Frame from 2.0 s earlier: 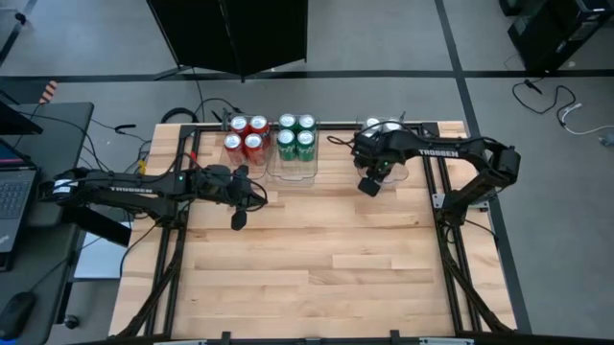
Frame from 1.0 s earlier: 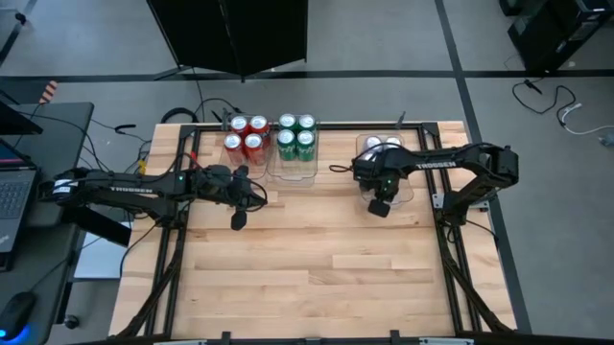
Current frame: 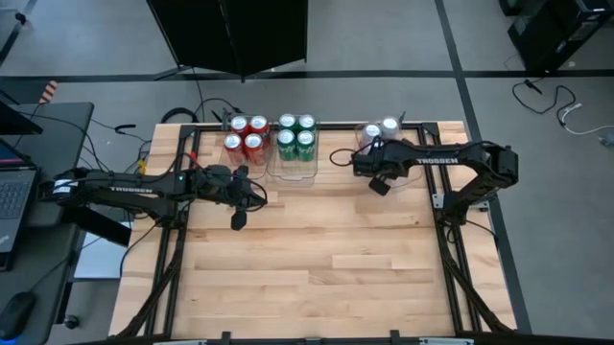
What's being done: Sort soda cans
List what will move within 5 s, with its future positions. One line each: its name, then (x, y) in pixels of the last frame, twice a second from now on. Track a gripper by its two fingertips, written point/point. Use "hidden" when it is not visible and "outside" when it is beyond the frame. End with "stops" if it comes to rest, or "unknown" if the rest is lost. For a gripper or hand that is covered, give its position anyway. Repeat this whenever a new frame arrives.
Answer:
clear bin of silver cans: (388, 155) (388, 152) (389, 153) (389, 153) (389, 153) (387, 152) (378, 151) (372, 151) (372, 151) (366, 151) (360, 151)
robot's right gripper: (395, 167)/(395, 167) (395, 154)/(395, 154) (397, 139)/(397, 139) (397, 134)/(397, 134) (413, 144)/(413, 144) (421, 157)/(421, 157) (398, 160)/(398, 160) (401, 149)/(401, 149) (397, 150)/(397, 150) (389, 147)/(389, 147) (381, 149)/(381, 149)

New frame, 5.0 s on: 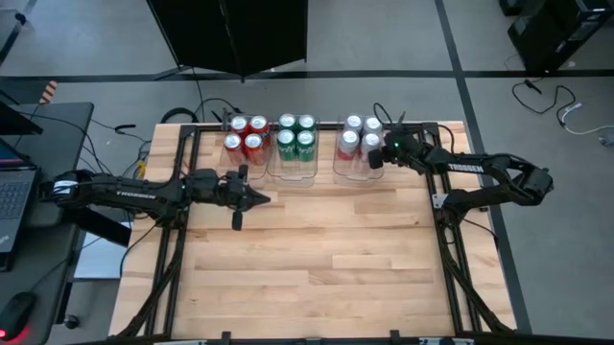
clear bin of silver cans: (360, 151) (349, 151) (340, 151) (335, 150) stops
robot's right gripper: (381, 149)/(381, 149) (373, 144)/(373, 144) (360, 146)/(360, 146) (357, 139)/(357, 139) (368, 141)/(368, 141) (355, 145)/(355, 145) (351, 145)/(351, 145) (359, 138)/(359, 138) (347, 162)/(347, 162) (349, 180)/(349, 180) (362, 184)/(362, 184)

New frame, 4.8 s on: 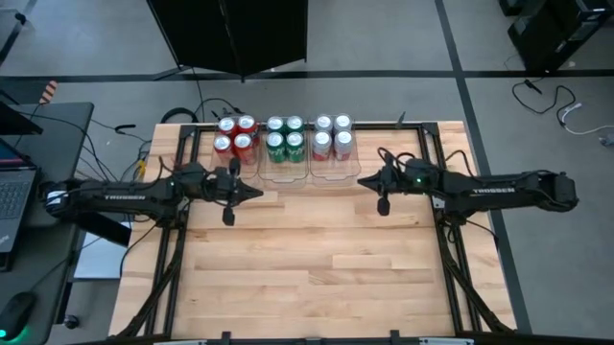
robot's left gripper: (264, 194)/(264, 194) (253, 198)/(253, 198) (248, 201)/(248, 201) (240, 201)/(240, 201) (238, 198)/(238, 198) stops
robot's right gripper: (357, 182)/(357, 182) (368, 185)/(368, 185) (378, 188)/(378, 188) (384, 186)/(384, 186) (381, 180)/(381, 180) stops

